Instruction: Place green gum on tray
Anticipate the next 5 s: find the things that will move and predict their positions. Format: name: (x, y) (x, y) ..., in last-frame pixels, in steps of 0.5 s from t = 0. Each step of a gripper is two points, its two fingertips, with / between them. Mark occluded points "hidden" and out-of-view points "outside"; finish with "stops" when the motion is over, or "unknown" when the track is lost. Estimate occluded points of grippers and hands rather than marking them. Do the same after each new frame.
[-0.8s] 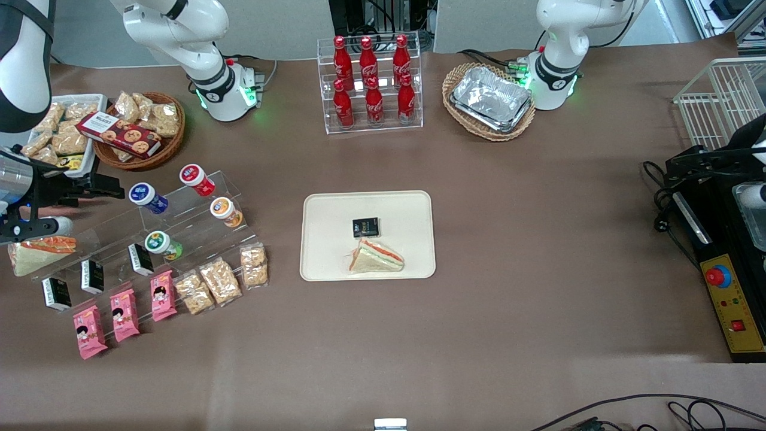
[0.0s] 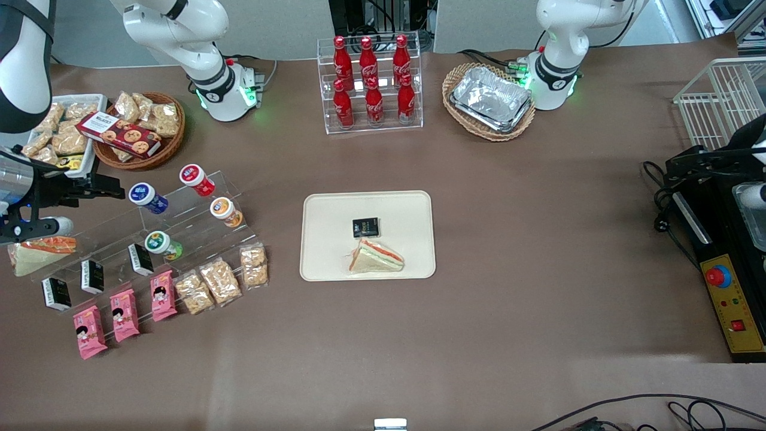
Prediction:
green gum bottle with white lid: (163, 245) (163, 245) (163, 245) (163, 245) (164, 247) (156, 239) (133, 219) (180, 213) (261, 216) (303, 217) (317, 218)
black robot gripper: (121, 183)/(123, 194) (139, 205)/(143, 217) (161, 221)/(164, 231) (171, 228)/(172, 238) (171, 231)/(171, 243) (159, 223)/(160, 235) (134, 200)/(135, 213) (184, 195)/(183, 208) (270, 199)/(267, 213) (314, 204)/(310, 217) (329, 207)/(325, 219)

